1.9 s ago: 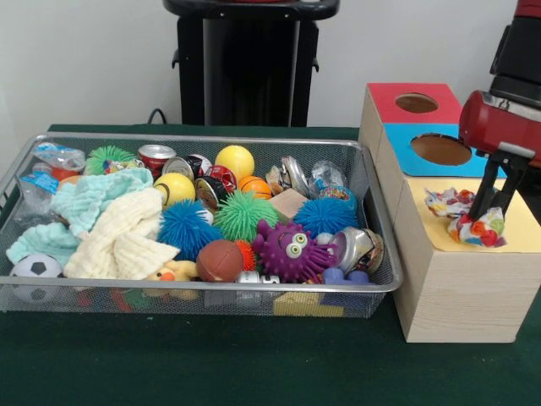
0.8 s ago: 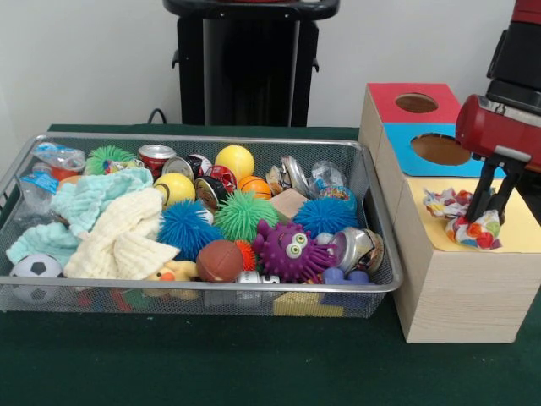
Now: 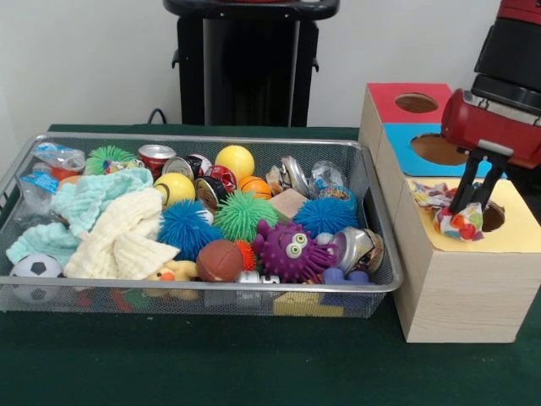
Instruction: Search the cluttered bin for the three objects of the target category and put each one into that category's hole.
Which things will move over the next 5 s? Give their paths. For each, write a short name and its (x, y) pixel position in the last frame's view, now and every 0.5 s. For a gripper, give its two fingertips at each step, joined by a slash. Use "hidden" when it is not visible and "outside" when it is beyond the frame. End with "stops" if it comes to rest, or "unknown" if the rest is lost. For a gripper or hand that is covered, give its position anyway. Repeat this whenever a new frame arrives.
crumpled colorful paper wrapper: (451, 211) (451, 211) (464, 210) (469, 209) (470, 209) (465, 213) hidden hidden hidden hidden hidden
gripper: (460, 213)/(460, 213) (458, 212)/(458, 212) (474, 211)/(474, 211) (478, 213)/(478, 213) (478, 219)/(478, 219) (467, 242)/(467, 242) (457, 257)/(457, 257) (466, 260)/(442, 254) (466, 260)/(442, 253) (467, 255)/(442, 248) (469, 247)/(442, 240)

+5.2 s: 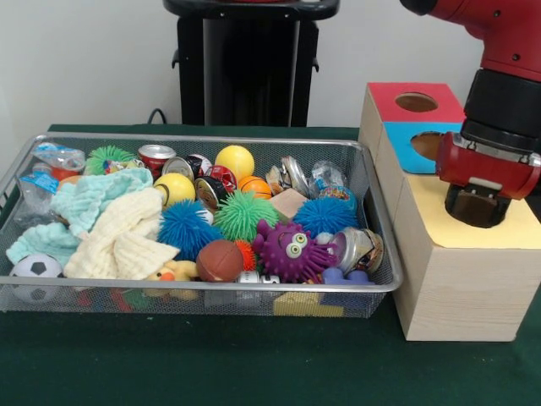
gripper: (470, 245)/(444, 238) (474, 235)/(447, 228) (477, 230)/(449, 224) (482, 213)/(453, 207) (496, 179)/(459, 171) (488, 161)/(449, 153) (438, 165)/(399, 156) (407, 163)/(370, 154) (398, 152)/(361, 142) (366, 151)/(328, 140) (325, 152)/(288, 141)

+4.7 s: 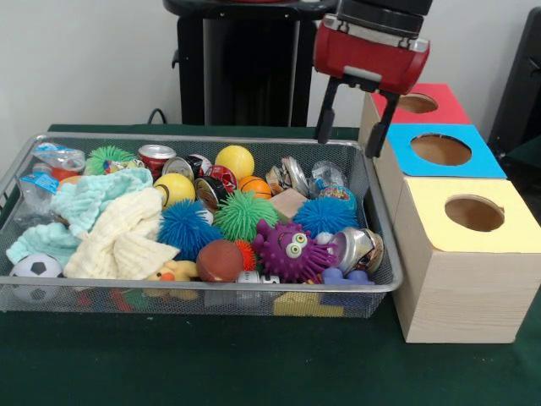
gripper: (358, 151)/(321, 141) (316, 151)/(279, 140) (292, 150)/(254, 139) (279, 151)/(241, 141) (268, 156)/(231, 147) (233, 159)/(195, 150) (194, 148)/(157, 140) (180, 148)/(145, 140) (191, 155)/(156, 148) (179, 157)/(145, 151) (166, 158)/(132, 152)

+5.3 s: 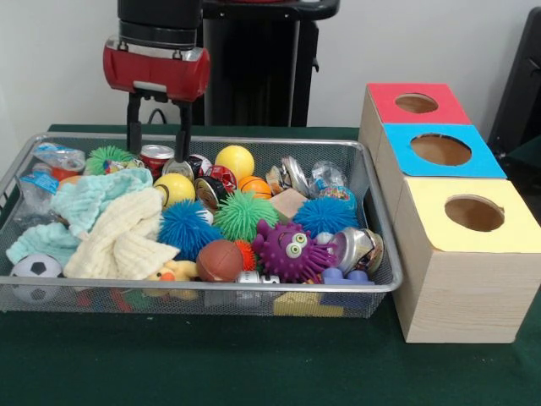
gripper: (169, 159)/(134, 154) (163, 159)/(129, 154) (152, 160)/(117, 154) (152, 173)/(118, 168) (166, 182)/(133, 178) (167, 158)/(136, 156) (167, 152)/(136, 149) (180, 166)/(149, 165) (168, 177)/(138, 176) (144, 183)/(114, 182) (156, 186)/(127, 187)

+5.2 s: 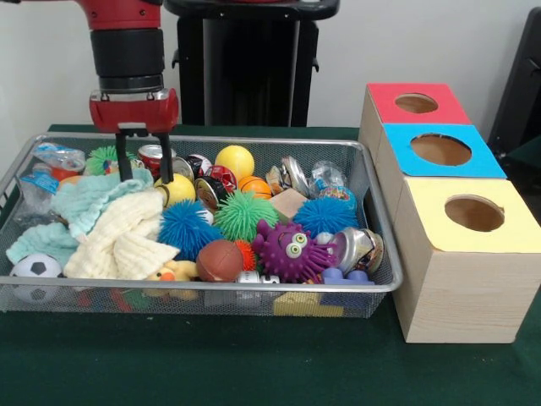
gripper: (159, 183)/(129, 184) (148, 150)/(117, 150) (139, 130)/(108, 130) (155, 137)/(124, 137) (161, 142)/(131, 143) (154, 146)/(125, 147) (144, 148)/(117, 149) (174, 159)/(147, 162) (181, 165)/(154, 169) (161, 164)/(135, 167) (165, 165)/(138, 169)

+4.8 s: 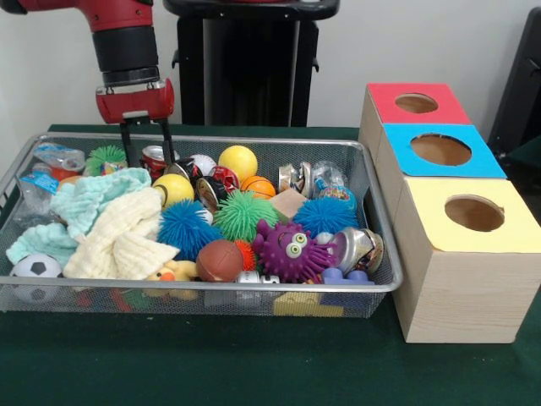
gripper: (164, 165)/(137, 168) (163, 164)/(136, 168) (151, 158)/(123, 161) (151, 155)/(122, 157) (176, 162)/(148, 166) (155, 161)/(127, 164) (139, 155)/(111, 158) (171, 161)/(143, 165) (178, 165)/(151, 170) (152, 161)/(125, 164) (143, 156)/(114, 159)

